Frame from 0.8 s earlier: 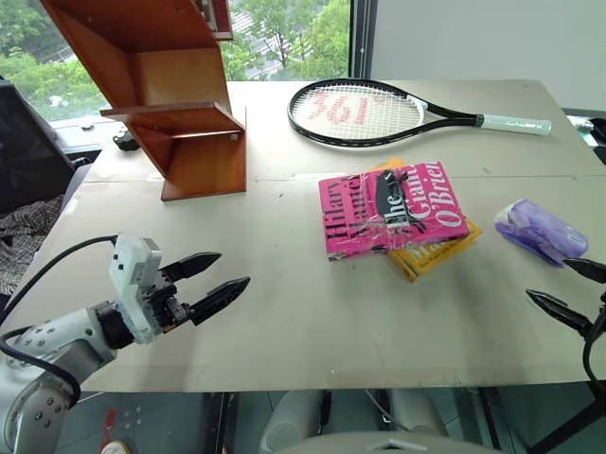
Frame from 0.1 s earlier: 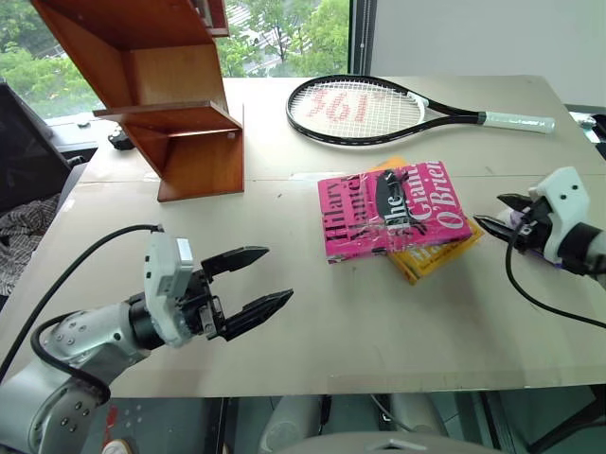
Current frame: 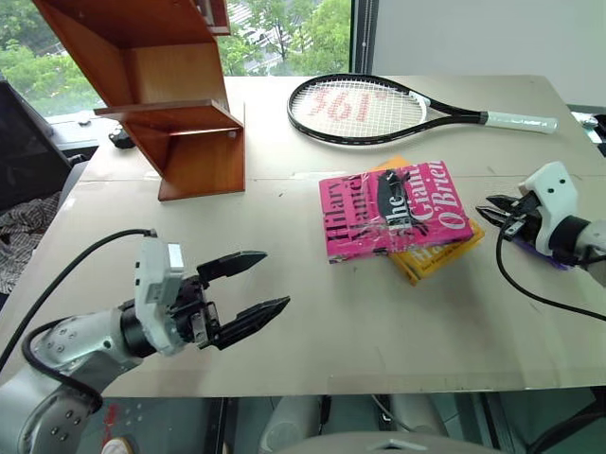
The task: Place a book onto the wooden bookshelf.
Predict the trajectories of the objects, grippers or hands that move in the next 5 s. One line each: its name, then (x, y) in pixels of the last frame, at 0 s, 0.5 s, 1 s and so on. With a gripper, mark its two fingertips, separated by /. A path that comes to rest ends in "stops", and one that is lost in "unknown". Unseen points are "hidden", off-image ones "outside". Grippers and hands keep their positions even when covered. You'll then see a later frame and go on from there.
pink book: (389, 209) (388, 210) (384, 210) (367, 209) (354, 208) (350, 207) (359, 204) (367, 200) (361, 185) (320, 120) (251, 53)
yellow book: (406, 218) (406, 218) (403, 218) (393, 221) (383, 225) (377, 226) (384, 226) (390, 227) (391, 227) (384, 227) (380, 226)
left gripper: (267, 253)/(290, 298) (266, 266)/(288, 312) (267, 275)/(289, 322) (263, 282)/(285, 329) (248, 271)/(272, 298) (247, 251)/(269, 251) (281, 235)/(295, 230) (314, 219)/(322, 209) (323, 200)/(327, 189) (281, 134)/(290, 132) (216, 52)/(227, 68)
right gripper: (486, 198)/(475, 208) (474, 207)/(467, 214) (463, 214)/(459, 219) (442, 227)/(440, 233) (456, 240)/(449, 265) (482, 243)/(471, 293) (479, 240)/(465, 294) (475, 236)/(460, 295) (466, 228)/(449, 291) (459, 192)/(438, 254) (465, 140)/(439, 201)

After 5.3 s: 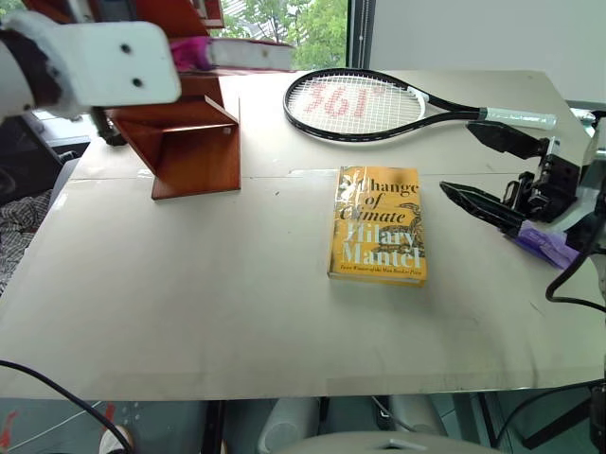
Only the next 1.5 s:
pink book: (201, 55) (167, 82) (150, 92) (168, 91)
left gripper: (174, 50)/(177, 75) (163, 69)/(167, 96) (170, 73)/(179, 110) (254, 175)/(282, 200)
right gripper: (466, 125)/(439, 184) (471, 118)/(443, 185) (474, 125)/(446, 193) (476, 150)/(448, 205)

